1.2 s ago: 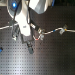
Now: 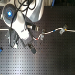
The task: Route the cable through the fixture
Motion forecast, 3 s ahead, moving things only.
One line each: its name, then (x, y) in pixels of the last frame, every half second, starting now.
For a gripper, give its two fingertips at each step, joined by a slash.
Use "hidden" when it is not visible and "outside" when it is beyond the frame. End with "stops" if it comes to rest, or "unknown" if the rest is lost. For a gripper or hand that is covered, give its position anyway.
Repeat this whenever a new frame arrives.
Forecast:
robot's right gripper: (23, 26)/(23, 25) (22, 25)/(21, 25) (21, 27)/(21, 26) (21, 26)/(21, 26) (21, 28)/(20, 28) (20, 28)/(20, 27) (20, 29)/(19, 28)

